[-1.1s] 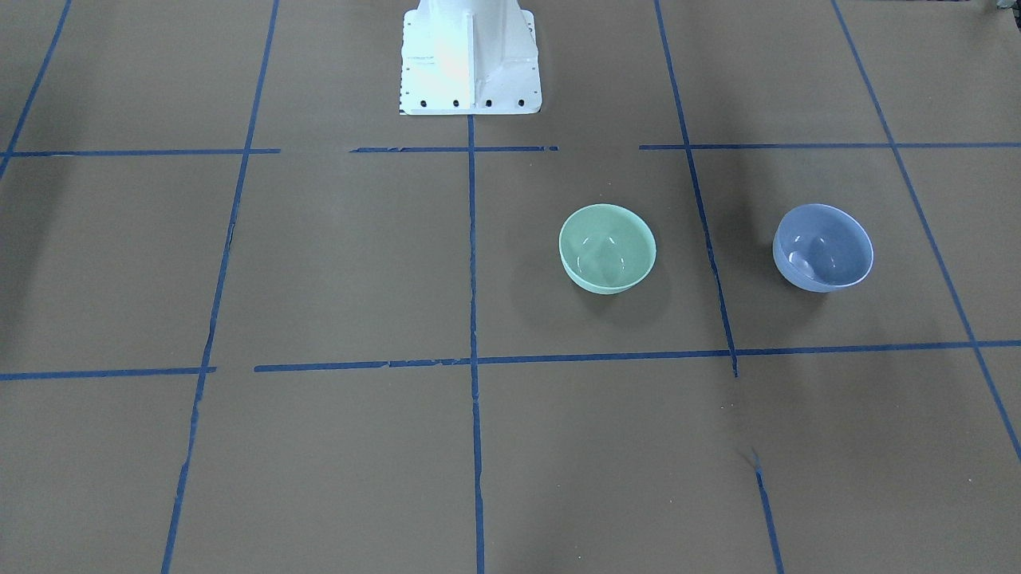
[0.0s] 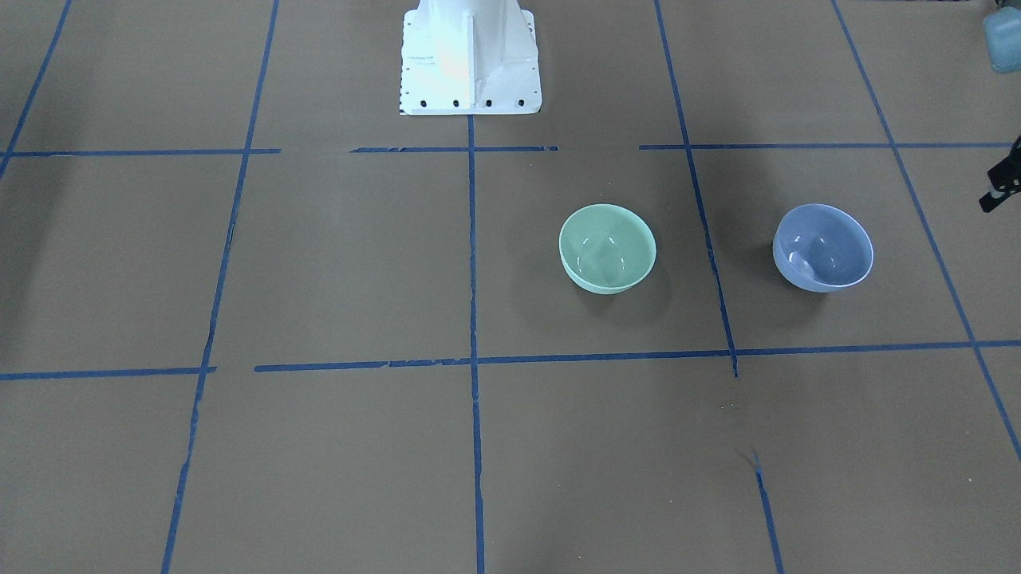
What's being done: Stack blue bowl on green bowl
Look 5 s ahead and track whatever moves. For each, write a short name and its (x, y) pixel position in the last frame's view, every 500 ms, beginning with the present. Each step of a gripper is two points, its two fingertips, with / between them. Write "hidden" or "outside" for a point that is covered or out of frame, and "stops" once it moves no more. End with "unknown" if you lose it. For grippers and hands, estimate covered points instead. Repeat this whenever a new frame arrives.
blue bowl: (823, 249) (823, 249) (823, 249) (826, 243) (842, 206) (859, 169) (779, 168) (682, 172) (652, 187) (632, 203) (613, 220)
robot's left gripper: outside/(985, 208) (932, 224)/(880, 220) (888, 234)/(842, 233) (862, 238)/(839, 238) (848, 221)/(845, 221) (889, 175)/(886, 175) (895, 151)/(892, 151) (724, 166)/(721, 166) (667, 211)/(665, 212) (653, 215)/(650, 216) (652, 216)/(649, 216)

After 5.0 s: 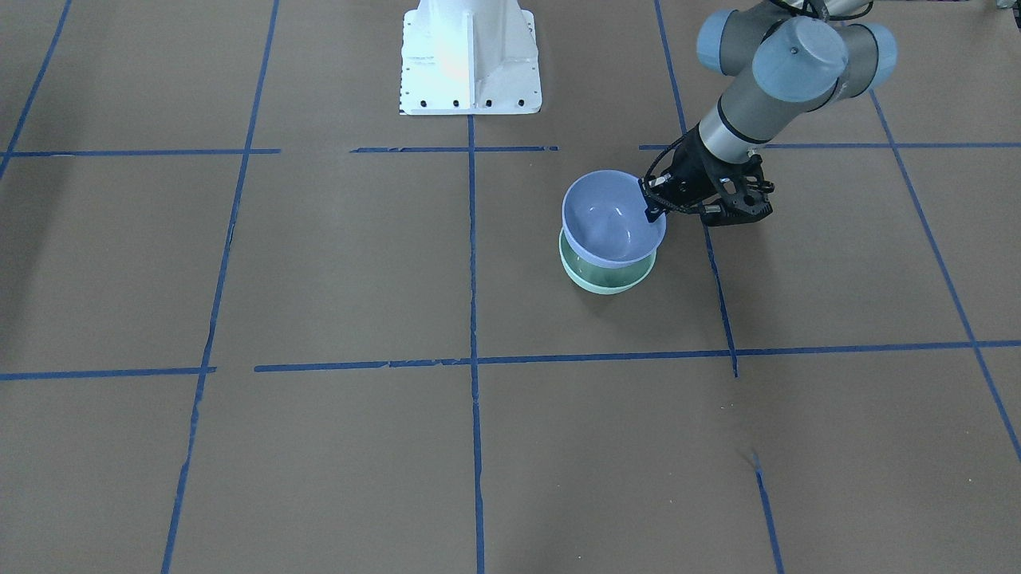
blue bowl: (613, 220) (611, 229) (610, 237) stops
robot's left gripper: (652, 216)/(649, 216) (664, 226)/(643, 228) (686, 223)/(637, 226) (780, 223)/(725, 215) (952, 227)/(886, 213) outside outside outside outside outside outside

